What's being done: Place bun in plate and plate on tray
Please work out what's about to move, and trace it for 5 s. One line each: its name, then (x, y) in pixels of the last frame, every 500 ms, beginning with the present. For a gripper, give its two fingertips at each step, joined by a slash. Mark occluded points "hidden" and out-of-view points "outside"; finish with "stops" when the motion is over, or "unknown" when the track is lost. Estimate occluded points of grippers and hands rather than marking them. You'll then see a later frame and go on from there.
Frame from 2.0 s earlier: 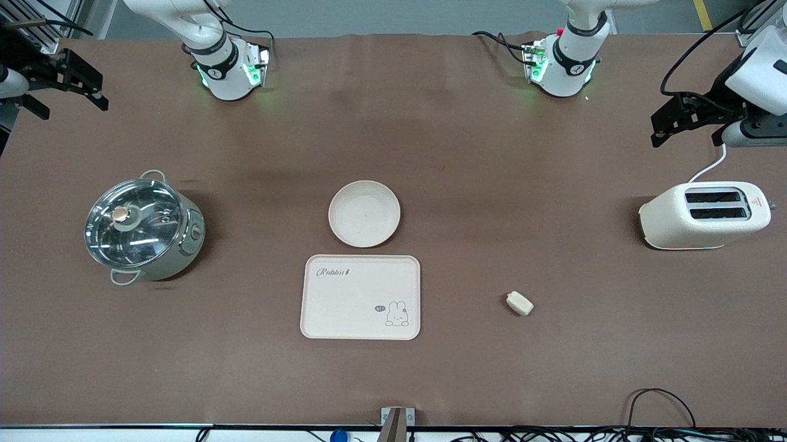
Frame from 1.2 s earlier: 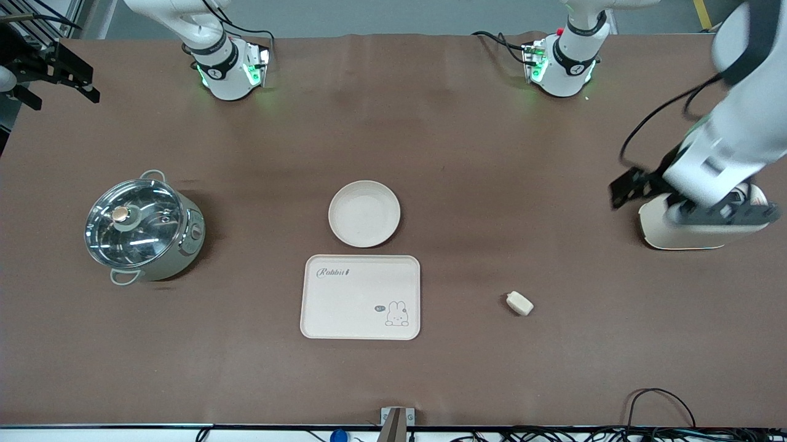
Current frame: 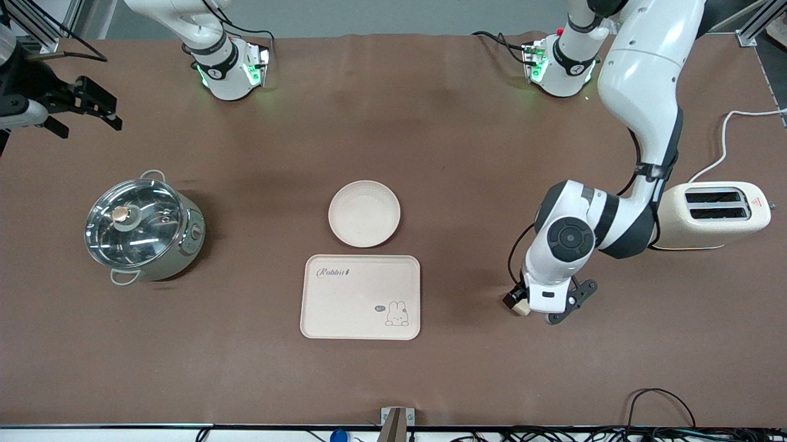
small white bun: (520, 303) (520, 303) hidden hidden hidden hidden hidden hidden (364, 216) stops
robot's left gripper: (514, 300)/(540, 277) (514, 310)/(532, 291) (515, 308)/(523, 299) (501, 305)/(503, 303) (412, 254)/(414, 253) (369, 223)/(374, 221) (354, 213)/(363, 210) (346, 220)/(370, 209) (361, 237)/(392, 222) (465, 269)/(503, 252) (594, 243)/(644, 231)
robot's right gripper: (71, 135)/(120, 128) (114, 160)/(158, 152) (153, 169)/(190, 162) (179, 163)/(215, 158) (210, 169)/(241, 166) (241, 185)/(269, 184) (275, 197)/(301, 199) (290, 198)/(316, 200) (314, 199)/(336, 200) (320, 206)/(337, 207) (328, 209)/(337, 209)

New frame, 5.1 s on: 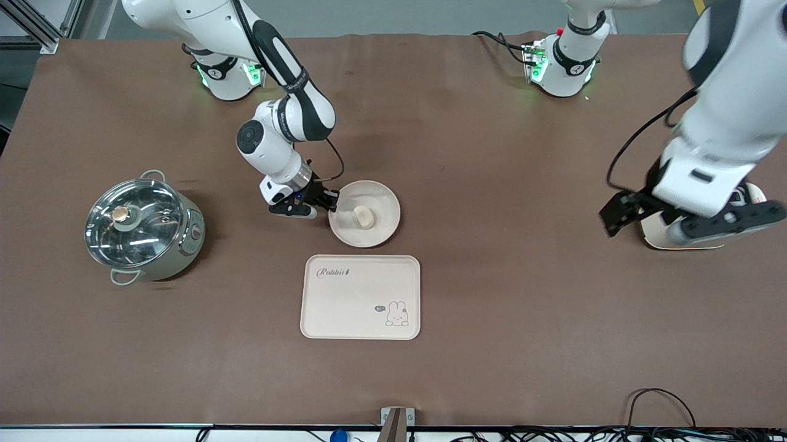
small white bun: (364, 216) (365, 217) (375, 218) (376, 255) (358, 288) (353, 295) (346, 301) stops
round cream plate: (364, 214) (366, 215) (376, 215) (379, 250) (360, 283) (356, 290) (348, 298) stops
robot's left gripper: (610, 232)/(661, 222) (666, 164)/(724, 157) (664, 162)/(721, 156) (675, 160)/(734, 158) (664, 143)/(721, 143) (660, 144)/(716, 144) (659, 145)/(715, 145) (659, 144)/(715, 144) (655, 143)/(711, 143) (656, 138)/(712, 138) (646, 135)/(703, 137)
robot's right gripper: (330, 209)/(335, 209) (332, 210)/(333, 210) (342, 208)/(343, 208) (345, 236)/(346, 237) (325, 276)/(327, 277) (319, 282)/(320, 283) (313, 291)/(314, 291) (310, 289)/(325, 291) (305, 282)/(332, 285) (213, 247)/(248, 247) (83, 184)/(127, 181)

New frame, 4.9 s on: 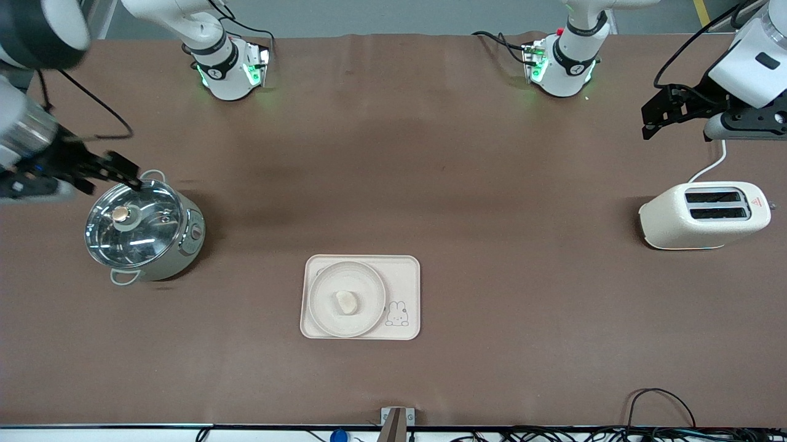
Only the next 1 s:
robot's right gripper: (95, 191)/(138, 189) (12, 142)/(65, 142) (14, 143)/(68, 143)

